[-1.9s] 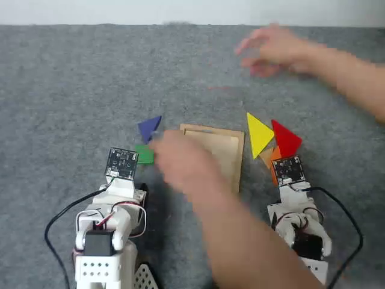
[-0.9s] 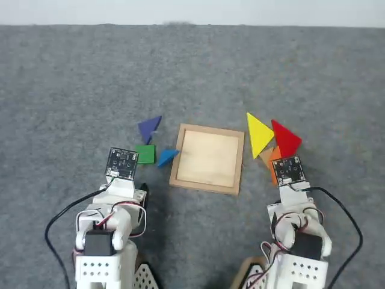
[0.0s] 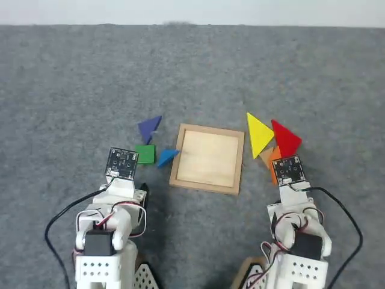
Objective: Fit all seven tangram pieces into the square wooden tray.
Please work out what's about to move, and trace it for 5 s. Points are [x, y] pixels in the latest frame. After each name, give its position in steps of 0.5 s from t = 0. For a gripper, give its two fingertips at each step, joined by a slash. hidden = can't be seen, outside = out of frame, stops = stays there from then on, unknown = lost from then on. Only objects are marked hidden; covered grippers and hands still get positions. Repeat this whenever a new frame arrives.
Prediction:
small tan triangle: [267, 157] [267, 157] [267, 157] [267, 157] [267, 157] [267, 157] [264, 157] [260, 159] stops
right gripper: [288, 196]/[296, 195] [288, 196]/[296, 195] [288, 196]/[296, 195] [276, 199]/[285, 196] [276, 179]/[289, 175] [276, 159]/[293, 153] [273, 147]/[296, 140] [270, 149]/[295, 142] [274, 149]/[296, 141] [276, 148]/[297, 140] [279, 147]/[297, 138]

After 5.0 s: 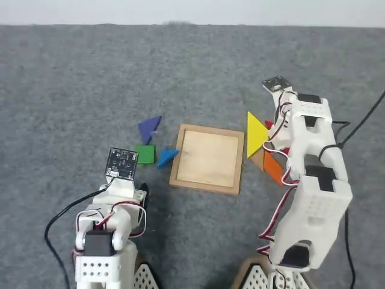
large red triangle: [283, 140] [288, 134] [291, 133] [296, 148] [301, 163] [302, 169] [300, 169] [301, 169] [304, 168] stops
right gripper: [279, 147]/[297, 138] [283, 140]/[298, 128] [286, 141]/[300, 129] [289, 142]/[304, 131] [293, 144]/[308, 134] [293, 152]/[310, 145] [292, 166]/[311, 161] [293, 170]/[313, 168] [295, 169]/[316, 168] [297, 167]/[318, 166] [300, 160]/[320, 160]

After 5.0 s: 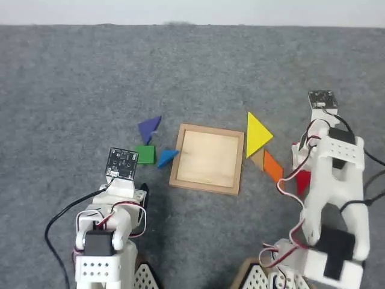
large red triangle: [304, 168] [307, 169] [308, 170] [308, 172] [304, 179] [302, 182] [302, 182] [310, 185] [316, 189] [320, 190] [322, 190]
right gripper: [300, 160]/[321, 160] [295, 164]/[315, 161] [293, 166]/[312, 160] [296, 164]/[315, 159] [294, 169]/[313, 164] [297, 167]/[317, 164] [292, 171]/[313, 169] [302, 174]/[323, 174] [308, 182]/[329, 185] [310, 190]/[331, 195] [312, 189]/[332, 193]

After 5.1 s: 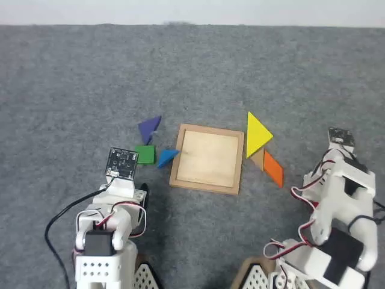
large red triangle: [322, 190] [325, 192] [325, 192] [324, 191] [325, 193] [325, 193] hidden hidden [342, 180] hidden [204, 149]
right gripper: [312, 189]/[331, 192] [317, 182]/[336, 185] [317, 182]/[337, 185] [317, 182]/[337, 184] [309, 173]/[329, 175] [310, 180]/[331, 183] [323, 183]/[343, 188] [331, 183]/[351, 189] [333, 178]/[350, 183] [269, 140]/[286, 137] [196, 146]/[212, 139]

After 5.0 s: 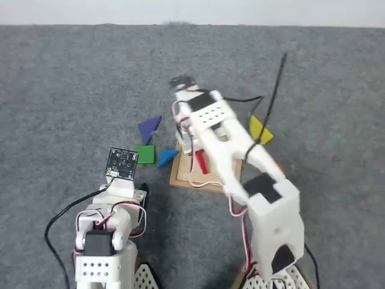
large red triangle: [204, 149] [192, 155] [192, 157] [197, 153] [201, 153] [205, 153] [204, 152] [191, 144] [193, 147] [200, 159] [205, 166]
right gripper: [196, 146]/[212, 139] [184, 153]/[199, 144] [185, 154]/[200, 146] [190, 145]/[205, 138] [202, 150]/[215, 142] [214, 154]/[225, 146] [214, 159]/[225, 149] [195, 155]/[204, 147] [195, 144]/[204, 139] [200, 159]/[208, 153] [211, 161]/[219, 156]

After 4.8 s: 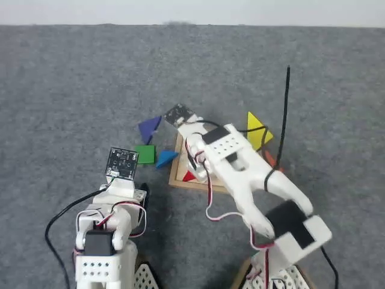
large red triangle: [205, 166] [206, 167] [200, 178] stops
large yellow triangle: [257, 135] hidden [257, 135] [257, 135] [257, 135] [264, 139] [269, 140] stops
orange parallelogram: [274, 168] [274, 168] hidden [274, 168] hidden [276, 172] [278, 175] stops
small tan triangle: [259, 159] hidden hidden [259, 159] [259, 159] [262, 164] [264, 167] stops
right gripper: [205, 168]/[212, 162] [220, 152]/[229, 147] [215, 173]/[223, 168] [241, 143]/[254, 139] [245, 138]/[264, 132] [249, 142]/[271, 136] [255, 144]/[278, 139] [259, 144]/[281, 139] [261, 142]/[281, 138] [261, 140]/[280, 136] [262, 138]/[280, 134]

